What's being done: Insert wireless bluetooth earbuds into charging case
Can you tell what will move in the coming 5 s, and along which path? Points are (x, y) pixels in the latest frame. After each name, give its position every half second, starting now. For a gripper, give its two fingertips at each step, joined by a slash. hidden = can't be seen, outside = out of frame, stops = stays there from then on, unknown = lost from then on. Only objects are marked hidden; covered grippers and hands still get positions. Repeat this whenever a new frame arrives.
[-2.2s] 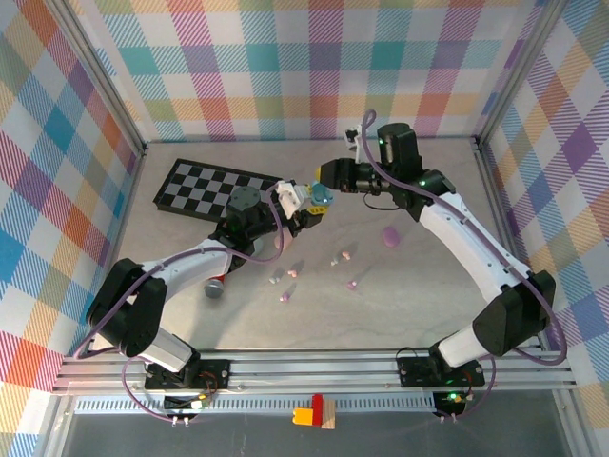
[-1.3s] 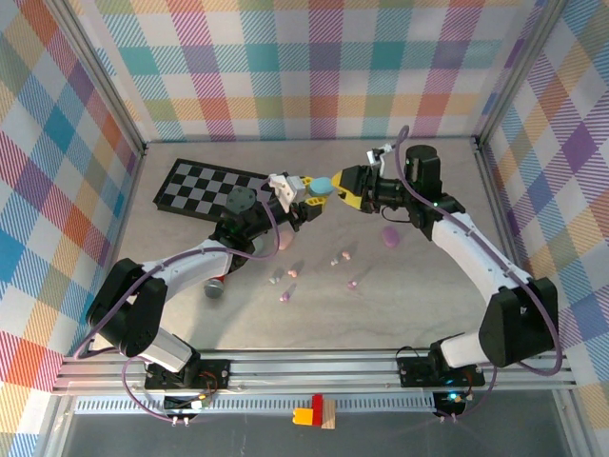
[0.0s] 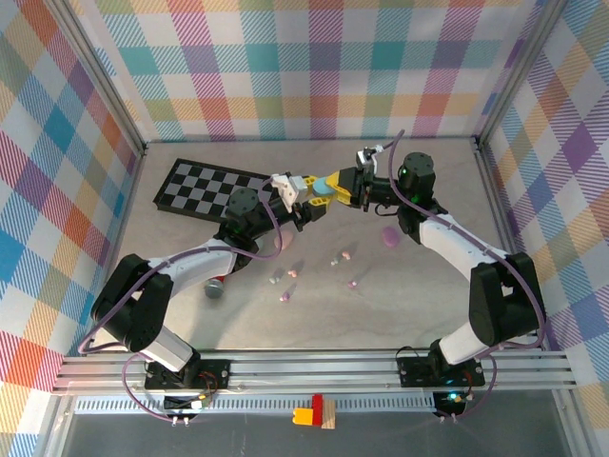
blue charging case: (323, 187) (331, 188) (343, 215) (346, 223) (346, 225) (346, 225) (346, 225) (346, 225) (346, 225) hidden hidden
pink charging case: (283, 240) (283, 240) (283, 240) (283, 240) (283, 240) hidden hidden hidden (311, 217) (319, 222) (327, 227)
robot's left gripper: (326, 184)/(333, 196) (317, 182)/(334, 210) (283, 195)/(307, 221) (262, 206)/(289, 225) (265, 218)/(287, 233) (274, 228)/(292, 243) (276, 236)/(290, 247) (281, 239)/(289, 246) (305, 218)/(312, 227) (326, 225)/(331, 237) (329, 227)/(333, 239)
robot's right gripper: (328, 176)/(328, 181) (338, 178)/(339, 182) (347, 206)/(351, 210) (349, 213)/(359, 222) (357, 193)/(375, 203) (361, 194)/(379, 204) (361, 196)/(378, 207) (360, 198)/(377, 208) (352, 211)/(367, 220) (337, 220)/(351, 227) (329, 227)/(338, 232)

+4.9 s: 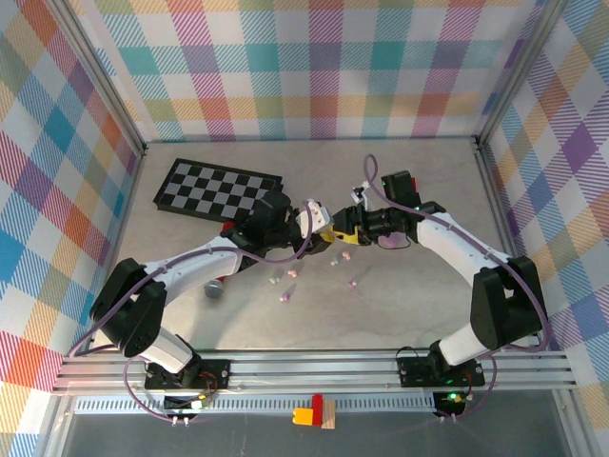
pink charging case: (326, 227) (327, 228) (335, 206) (341, 193) (341, 191) (341, 192) (341, 192) (342, 191) (342, 192) (343, 195) (345, 202)
robot's left gripper: (329, 226)/(333, 238) (328, 228)/(332, 241) (325, 204)/(339, 233) (332, 191)/(347, 220) (340, 187)/(351, 213) (345, 186)/(353, 206) (346, 187)/(354, 207) (346, 187)/(354, 207) (347, 187)/(354, 206) (348, 191)/(353, 205) (349, 199)/(353, 212)
robot's right gripper: (329, 227)/(339, 232) (330, 228)/(335, 230) (342, 203)/(344, 206) (350, 184)/(348, 189) (351, 182)/(349, 187) (351, 184)/(348, 189) (352, 183)/(349, 188) (351, 183)/(349, 188) (351, 184)/(349, 189) (351, 186)/(349, 191) (364, 173)/(367, 184)

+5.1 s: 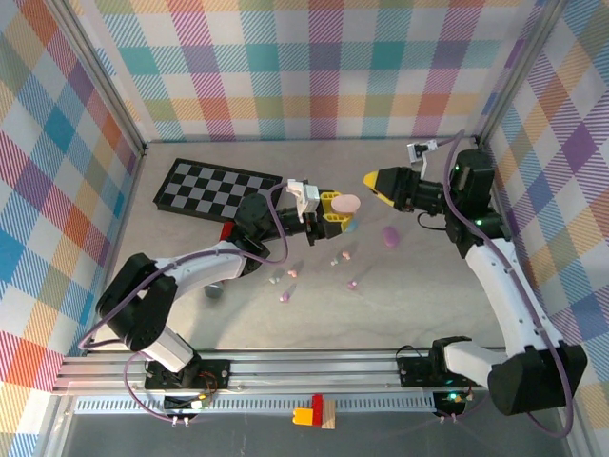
pink charging case: (345, 204) (344, 208) (343, 208) (341, 208) (337, 206) (323, 202) (308, 198) stops
robot's left gripper: (349, 201)/(352, 215) (348, 208)/(350, 222) (347, 210)/(349, 223) (346, 213)/(348, 227) (345, 212)/(346, 226) (325, 207)/(328, 220) (311, 201)/(315, 215) stops
robot's right gripper: (366, 175)/(374, 181) (351, 204)/(369, 185) (345, 207)/(366, 187) (348, 189)/(371, 170) (349, 183)/(372, 165) (365, 191)/(387, 186) (348, 233)/(364, 235) (335, 237)/(349, 237) (336, 247)/(349, 247) (340, 253)/(349, 253) (340, 255)/(347, 255)

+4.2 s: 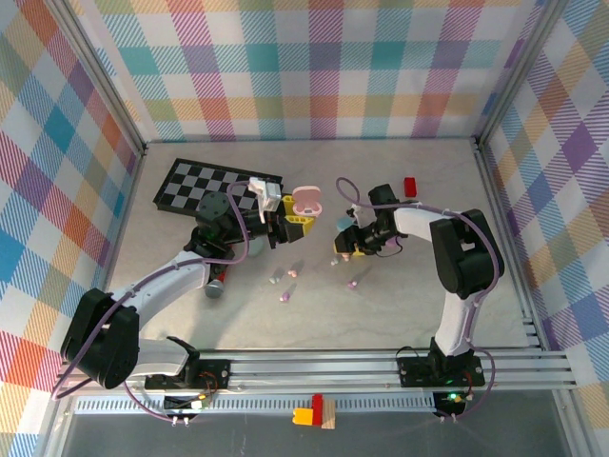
pink earbud: (346, 256) (345, 257) (344, 259) (347, 253) (351, 247) hidden (341, 211) (322, 210) (309, 211) (306, 215) (301, 214)
robot's right gripper: (338, 251)/(350, 251) (341, 254)/(349, 254) (341, 255)/(348, 255) (344, 255)/(348, 255) (362, 240)/(367, 240) (374, 239)/(379, 239) (357, 216)/(362, 215) (325, 203)/(328, 199) (312, 209)/(314, 205) (312, 210)/(315, 206) (316, 205)/(326, 194)

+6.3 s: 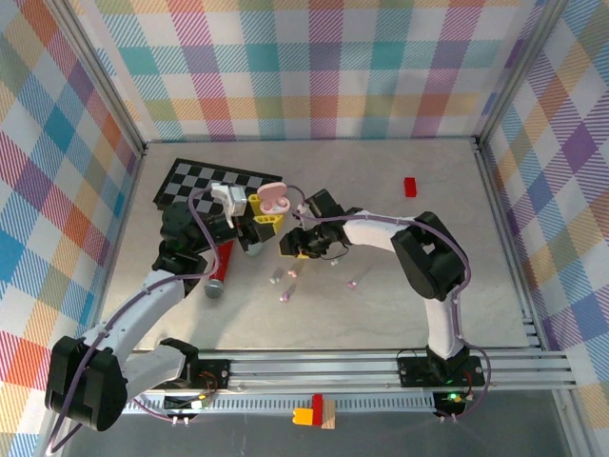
pink charging case: (273, 198) (269, 197) (257, 189) (232, 178) (209, 170) (208, 168) (210, 168) (212, 169) (216, 169) (253, 176) (278, 186)
pink earbud: (281, 202) (277, 200) (265, 191) (239, 179) (216, 172) (215, 169) (217, 170) (219, 171) (224, 171) (261, 177) (283, 187)
robot's left gripper: (278, 201)/(283, 215) (274, 199)/(281, 212) (257, 191)/(267, 201) (240, 185)/(252, 190) (207, 174)/(219, 176) (211, 173)/(223, 176) (214, 174)/(225, 177) (214, 174)/(226, 177) (220, 175)/(231, 179) (258, 179)/(269, 187) (281, 189)/(291, 199)
robot's right gripper: (282, 250)/(294, 251) (284, 264)/(296, 264) (283, 277)/(294, 275) (284, 284)/(295, 279) (280, 274)/(290, 263) (284, 275)/(292, 265) (285, 275)/(293, 265) (286, 274)/(290, 269) (295, 263)/(299, 260) (299, 211)/(304, 209) (288, 191)/(292, 190)

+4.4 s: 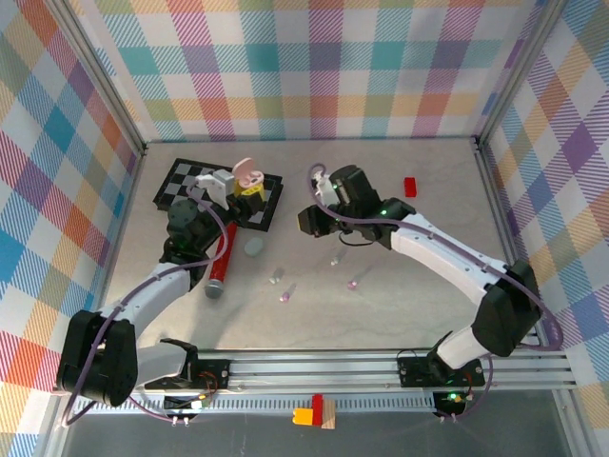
pink charging case: (247, 174) (276, 185) (285, 191) (286, 193) stops
pink earbud: (255, 175) (283, 187) hidden hidden hidden hidden hidden hidden hidden hidden hidden
robot's left gripper: (252, 178)/(262, 185) (278, 187)/(289, 198) (289, 194)/(299, 205) (292, 197)/(302, 209) stops
robot's right gripper: (301, 216)/(306, 214) (289, 192)/(292, 191) (286, 189)/(289, 187) (283, 189)/(287, 187) (281, 189)/(286, 187) (282, 188)/(288, 186) (283, 188)/(291, 185) (289, 183)/(299, 177) (287, 205)/(299, 188) stops

